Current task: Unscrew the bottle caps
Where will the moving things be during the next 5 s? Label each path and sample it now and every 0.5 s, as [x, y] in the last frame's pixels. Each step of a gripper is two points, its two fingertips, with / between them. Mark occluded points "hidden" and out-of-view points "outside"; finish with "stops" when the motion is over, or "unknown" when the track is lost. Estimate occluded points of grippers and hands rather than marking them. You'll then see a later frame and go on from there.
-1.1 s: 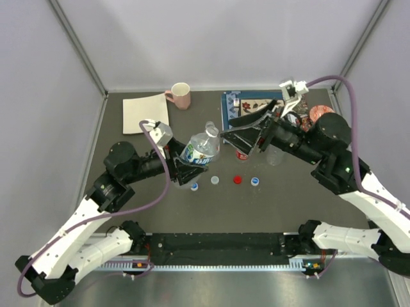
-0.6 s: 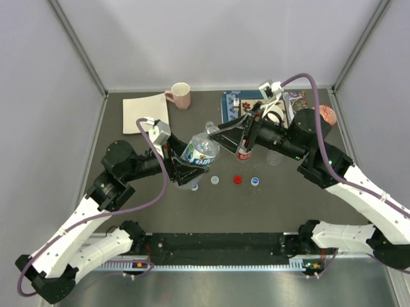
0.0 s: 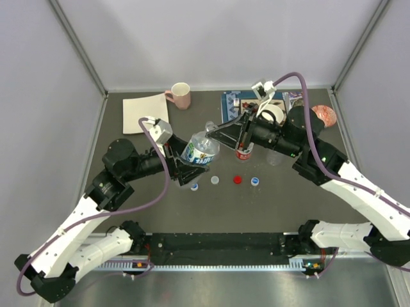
clear bottle with blue-green label: [197, 155] [188, 136] [175, 133] [177, 137] [178, 140] [180, 143] [181, 145] stops
robot's left gripper: [201, 149]/[209, 166] [155, 141]/[177, 152] [122, 162]/[145, 166] [116, 172]/[138, 177] [119, 174]/[141, 178] [122, 175]/[144, 179] [124, 175]/[145, 179] stops
robot's right gripper: [209, 132]/[211, 130] [201, 113]/[204, 111] [174, 117]/[178, 114] [172, 124]/[176, 121] [174, 129]/[178, 126] [173, 132]/[183, 126] [173, 133]/[184, 126] [169, 135]/[183, 127] [167, 136]/[181, 127] [165, 138]/[179, 128] [170, 107]/[190, 95]

